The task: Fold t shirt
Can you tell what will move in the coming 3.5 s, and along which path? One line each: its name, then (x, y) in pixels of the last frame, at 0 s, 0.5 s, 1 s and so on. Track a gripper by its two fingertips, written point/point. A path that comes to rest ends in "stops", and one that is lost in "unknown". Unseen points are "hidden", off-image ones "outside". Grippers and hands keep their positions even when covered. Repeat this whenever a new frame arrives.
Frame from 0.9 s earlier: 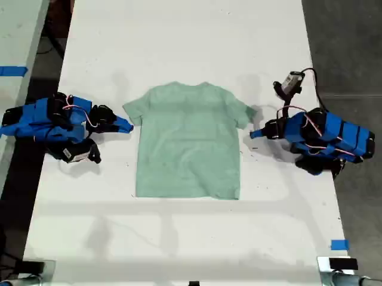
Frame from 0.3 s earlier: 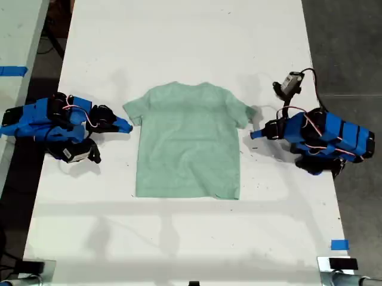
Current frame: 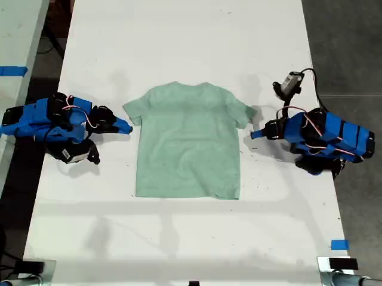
robot's right gripper: (256, 136)/(254, 136) (256, 136)/(255, 136) (258, 138)/(258, 138) (268, 136)/(267, 135) (255, 111)/(239, 111) (256, 119)/(240, 115) (248, 120)/(239, 116) (232, 103)/(231, 103)

